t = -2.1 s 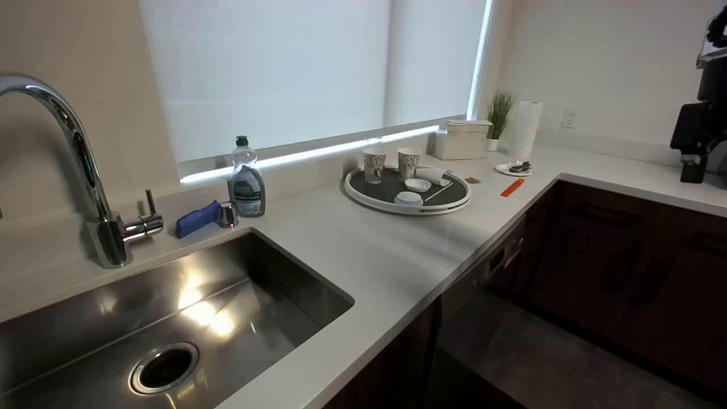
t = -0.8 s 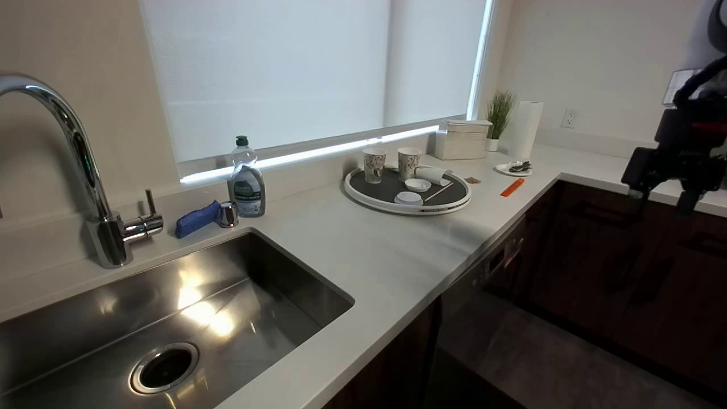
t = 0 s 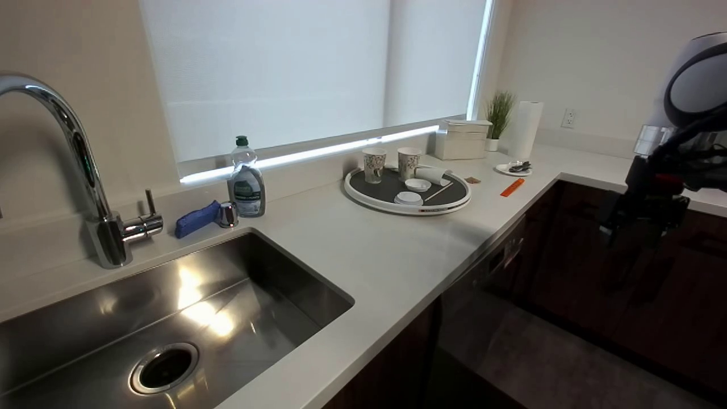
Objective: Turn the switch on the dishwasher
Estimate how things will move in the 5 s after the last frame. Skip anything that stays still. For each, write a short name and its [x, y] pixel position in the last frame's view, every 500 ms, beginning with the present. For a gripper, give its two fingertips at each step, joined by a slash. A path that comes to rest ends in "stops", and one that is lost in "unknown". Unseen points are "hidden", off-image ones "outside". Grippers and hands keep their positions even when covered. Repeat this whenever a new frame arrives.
gripper: [646, 246]/[606, 246] [633, 246]/[598, 248] [592, 246]/[565, 253] [564, 259]/[541, 265] [562, 259]/[540, 265] [549, 264]/[529, 271] [527, 277]/[508, 284] [524, 288]/[505, 295] [520, 284]/[502, 292] [508, 276]/[494, 284] [497, 283]/[493, 286]

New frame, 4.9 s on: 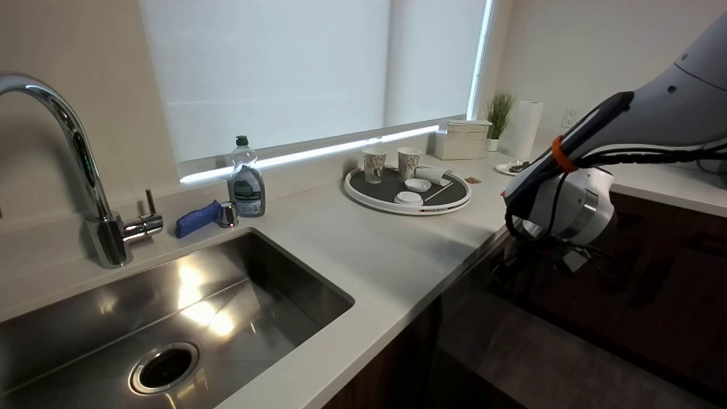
gripper: [501, 282]/[494, 287] [488, 280]/[488, 280] [487, 276]/[487, 276] stops

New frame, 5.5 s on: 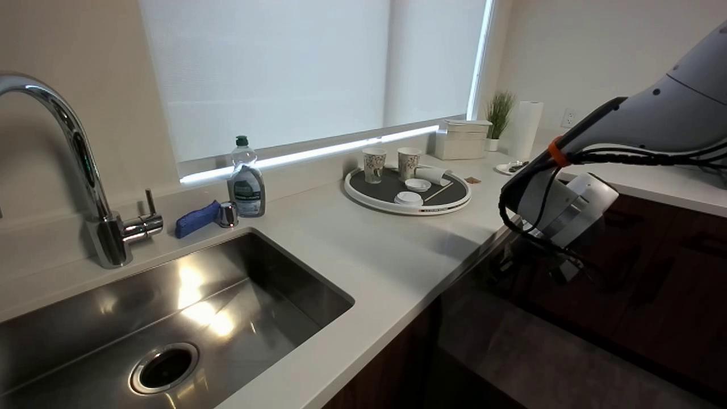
gripper: [489, 284]/[489, 284] [496, 279]/[496, 279] [493, 270]/[493, 270] stops

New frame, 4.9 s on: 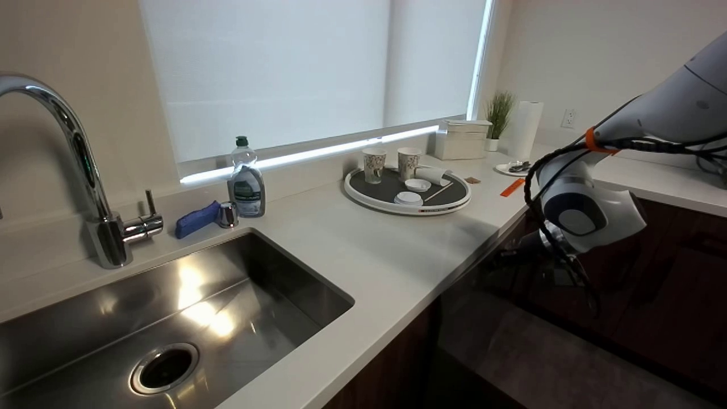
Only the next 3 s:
gripper: [489, 268]/[488, 268] [489, 268]/[489, 268] [491, 271]/[491, 271] [498, 280]/[498, 280] [519, 300]/[519, 300] [542, 302]/[531, 306] [558, 299]/[537, 308]

